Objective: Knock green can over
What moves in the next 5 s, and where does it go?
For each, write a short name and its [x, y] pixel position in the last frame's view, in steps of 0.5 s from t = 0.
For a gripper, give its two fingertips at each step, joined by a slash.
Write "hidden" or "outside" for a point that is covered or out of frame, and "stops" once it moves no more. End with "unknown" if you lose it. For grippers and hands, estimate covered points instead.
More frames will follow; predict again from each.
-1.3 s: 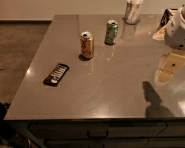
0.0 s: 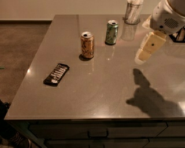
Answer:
green soda can: [112, 32] [112, 32] [112, 32] [112, 32] [112, 32] [112, 32] [111, 32] [112, 33] [115, 33] [118, 34] [121, 35]
robot gripper: [138, 62]/[138, 53] [128, 55]/[129, 47] [118, 47]/[120, 41] [110, 41]/[112, 36] [105, 37]/[108, 32] [100, 34]/[103, 29] [100, 32]/[103, 28] [102, 31]/[106, 27] [106, 32]/[109, 28] [110, 33]/[113, 29] [113, 35]/[116, 31]

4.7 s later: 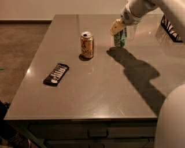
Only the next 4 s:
green soda can: [120, 34] [122, 36] [125, 37] [125, 39] [130, 44] [130, 50] [129, 54] [127, 58] [126, 60]
robot gripper: [112, 34]/[114, 29] [114, 36]/[117, 32] [117, 39]/[119, 34] [117, 42]/[119, 36] [122, 47]/[124, 41] [123, 56]/[124, 49] [124, 62]/[125, 54] [121, 65]/[123, 57] [119, 69]/[121, 59]

